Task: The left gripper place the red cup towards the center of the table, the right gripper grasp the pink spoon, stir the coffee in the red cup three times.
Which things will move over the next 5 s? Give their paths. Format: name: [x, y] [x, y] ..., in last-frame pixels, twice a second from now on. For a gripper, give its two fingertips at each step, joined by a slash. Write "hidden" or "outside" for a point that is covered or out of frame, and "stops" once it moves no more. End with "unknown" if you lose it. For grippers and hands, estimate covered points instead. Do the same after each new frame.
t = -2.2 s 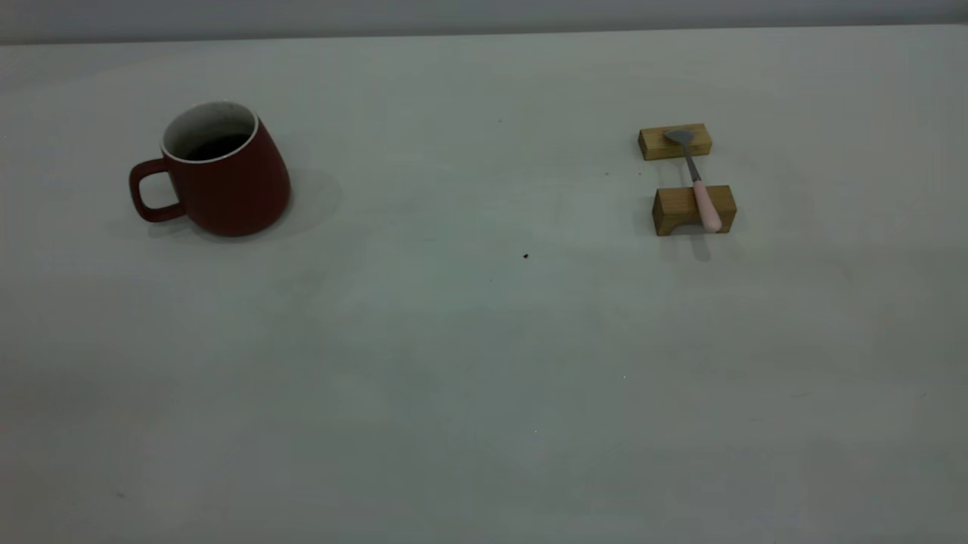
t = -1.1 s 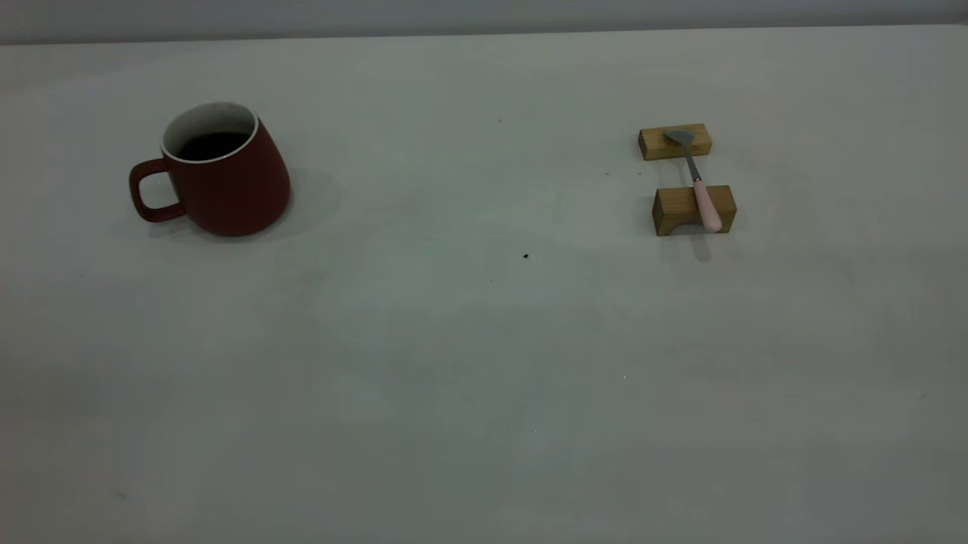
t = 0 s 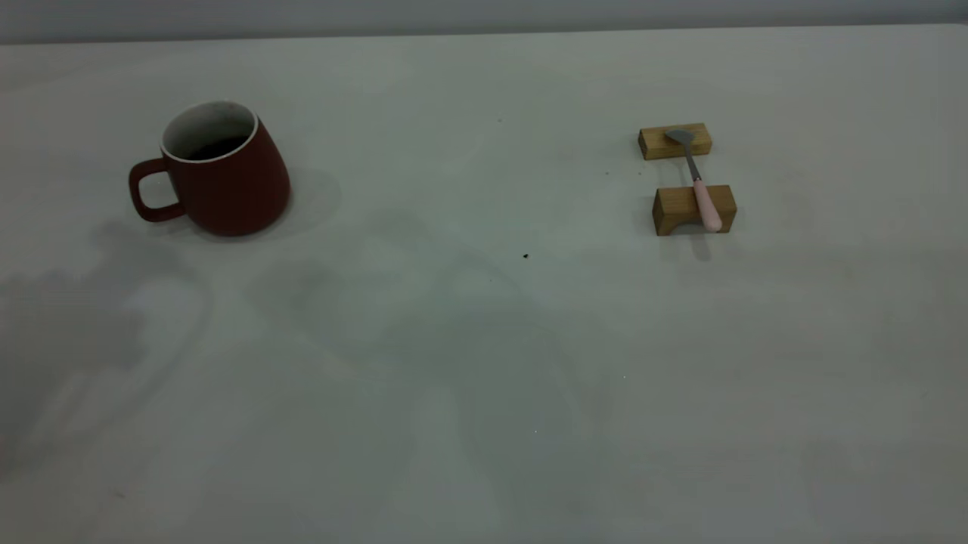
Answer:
red cup: [221, 171] [221, 171] [223, 167] [227, 165] [318, 178] [399, 189] [414, 187] stops
robot's left gripper: outside [71, 110]/[110, 155] [132, 157]/[154, 195] [157, 171]/[166, 185] [257, 180]/[265, 195] [339, 192]/[347, 209] [341, 157]/[368, 209] outside outside outside outside

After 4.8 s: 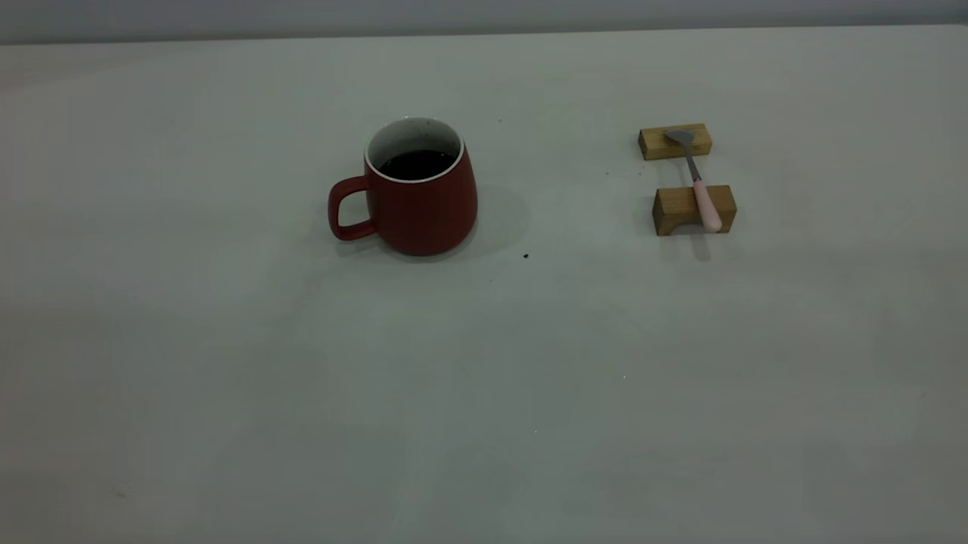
pink-handled spoon: [697, 183] [697, 183] [697, 183] [697, 183] [697, 183] [697, 183] [697, 183] [697, 183] [697, 183] [710, 184] [737, 124]
robot's right gripper: outside outside outside outside outside outside [784, 154]/[864, 141] [683, 204]/[748, 190] [672, 223]/[732, 208] [698, 231]/[737, 221] [729, 172]/[744, 168]

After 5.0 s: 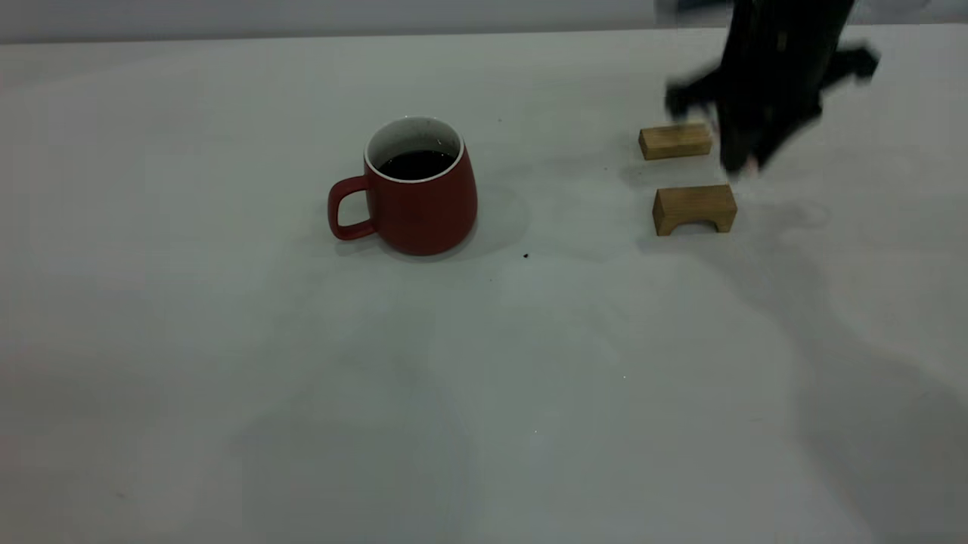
pink-handled spoon: [737, 124] hidden [396, 44] [402, 88] [403, 103] [393, 108] [387, 123] [391, 147] [397, 150] [384, 162] [383, 160]
robot's right gripper: [729, 172]/[744, 168] outside outside [381, 53]/[375, 64] [388, 51]/[384, 62] [370, 46]/[367, 59] [365, 72]/[361, 83] [380, 97]/[377, 107] [364, 95]/[361, 106] [380, 69]/[393, 120] outside

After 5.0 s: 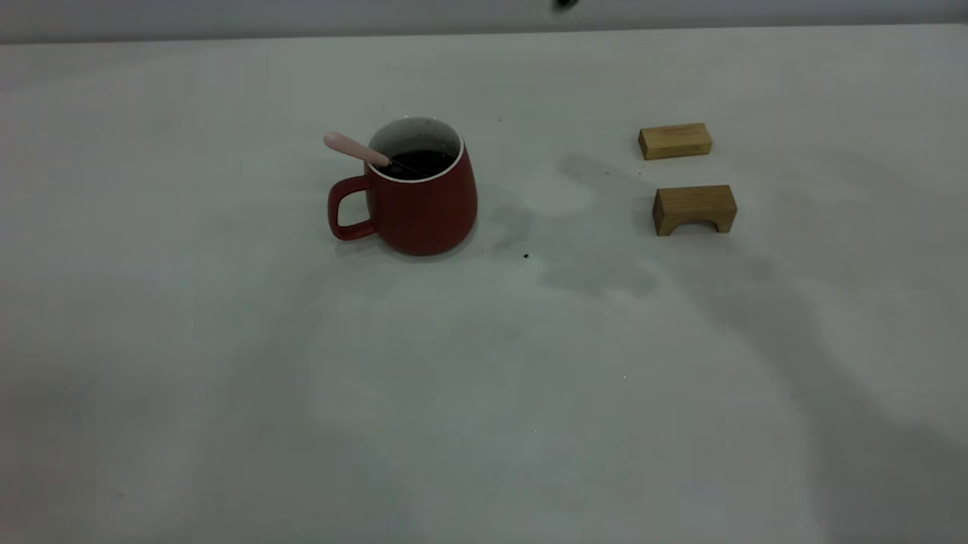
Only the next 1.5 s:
robot's right gripper: outside/[563, 10] outside outside outside

